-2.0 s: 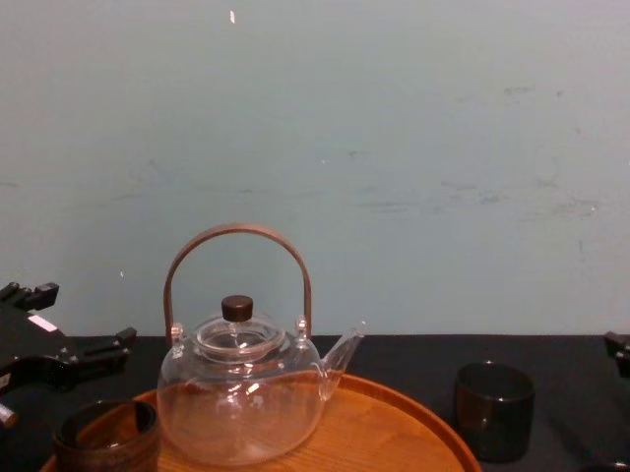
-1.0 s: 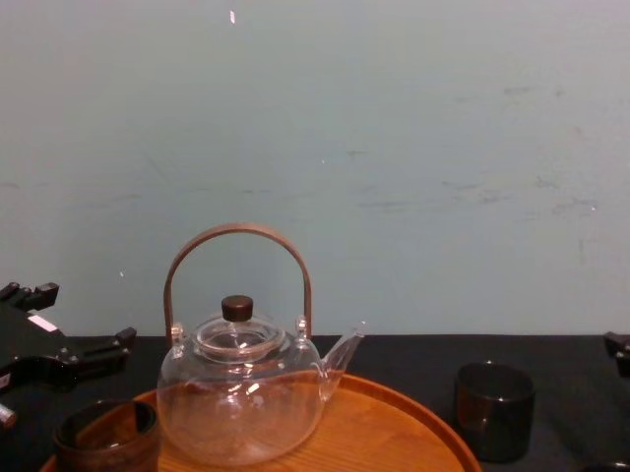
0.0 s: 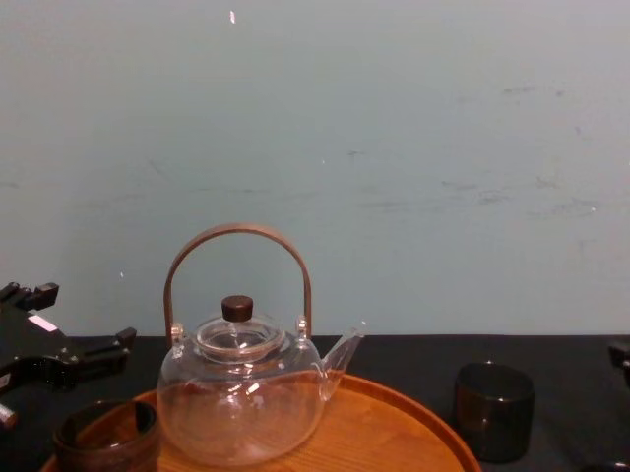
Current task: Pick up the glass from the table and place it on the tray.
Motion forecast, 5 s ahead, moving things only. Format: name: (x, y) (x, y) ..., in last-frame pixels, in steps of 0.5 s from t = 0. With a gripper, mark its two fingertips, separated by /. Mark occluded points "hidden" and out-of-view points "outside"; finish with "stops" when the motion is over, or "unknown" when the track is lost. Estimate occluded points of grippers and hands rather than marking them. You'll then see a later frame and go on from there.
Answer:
smoky glass cup: (607, 469) (607, 469) (607, 469) (607, 469) (607, 469) (607, 469) (607, 469) (607, 469) (606, 468) (605, 467) (589, 454)

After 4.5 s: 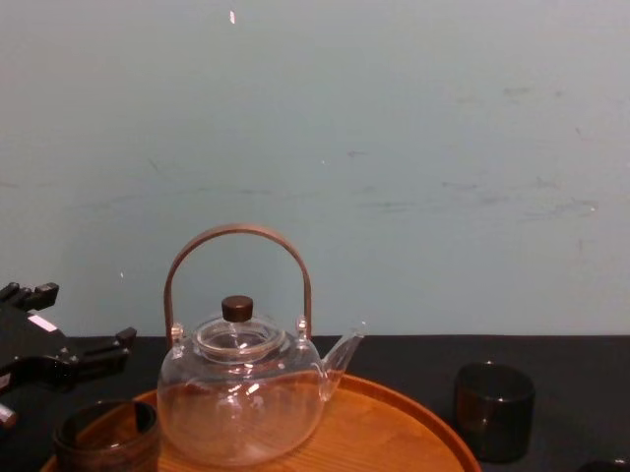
smoky glass cup: (605, 467) (589, 454) (572, 441) (523, 434) (452, 431) (381, 428) (365, 439) (360, 448) (358, 455) (354, 462) (354, 466)
right gripper: outside outside (547, 442)/(593, 387) (504, 443)/(548, 385) (432, 445)/(474, 381) (359, 446)/(400, 378) (340, 467)/(382, 396) (333, 470)/(377, 414) (330, 470)/(374, 433) (327, 470)/(372, 452) (326, 470)/(370, 459)

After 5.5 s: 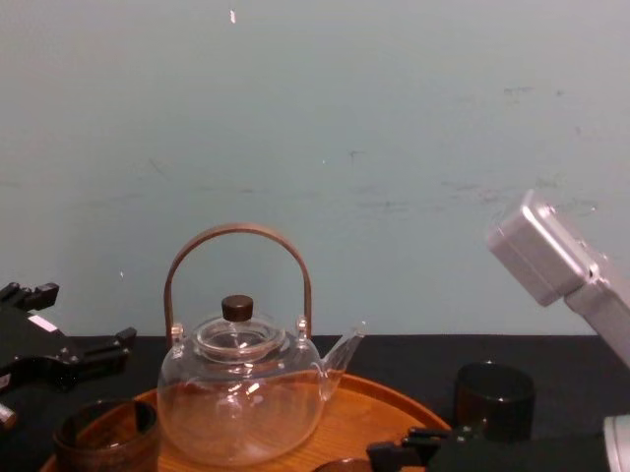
right gripper: (323, 470)/(372, 456) (322, 470)/(375, 454) (355, 470)/(406, 452) (441, 470)/(490, 430) (533, 440)/(584, 389) (554, 417)/(613, 379) (539, 414)/(599, 383) (513, 412)/(574, 379) (488, 409)/(550, 373) (474, 404)/(533, 372) (466, 401)/(524, 369)

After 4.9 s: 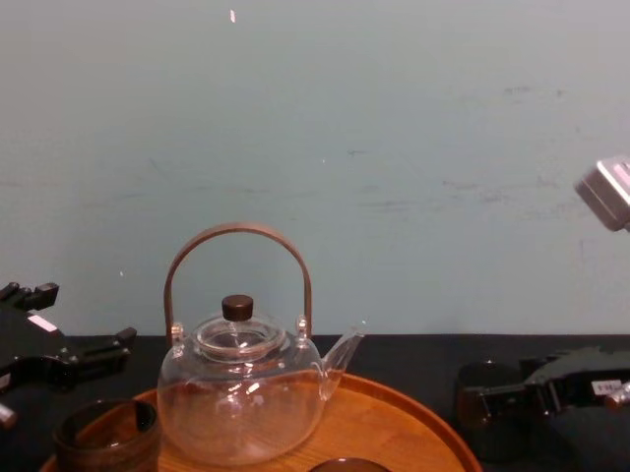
smoky glass cup: (494, 411) (494, 411) (494, 411) (494, 411) (494, 362) (473, 335) (445, 328) (407, 351) (387, 374) (390, 397) (393, 408)
right gripper: (467, 401)/(525, 370) (464, 399)/(521, 368) (463, 397)/(519, 367) (465, 397)/(519, 368) (472, 349)/(525, 317) (454, 321)/(504, 288) (426, 314)/(473, 278) (387, 339)/(432, 298) (365, 364)/(411, 321) (367, 388)/(412, 344) (371, 401)/(415, 356)

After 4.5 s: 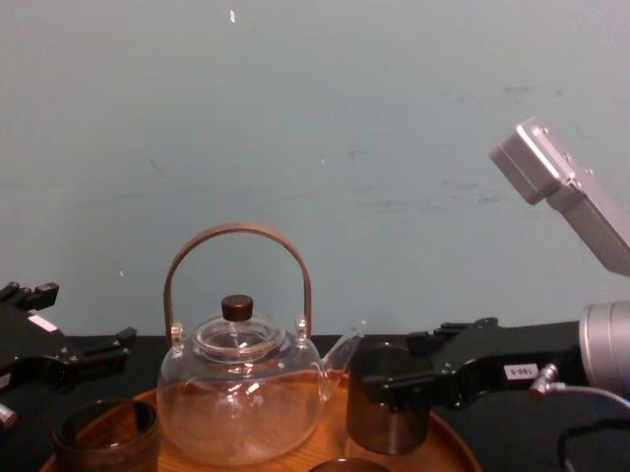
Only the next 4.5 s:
smoky glass cup: (390, 397) (393, 408) (396, 419) (398, 426) stops
right gripper: (367, 388)/(412, 344) (371, 401)/(415, 356) (375, 413)/(418, 367) (377, 420)/(420, 373) (375, 423)/(421, 372) (393, 416)/(438, 366) (448, 414)/(493, 359) (515, 369)/(569, 326) (567, 332)/(628, 300) (563, 329)/(628, 299)

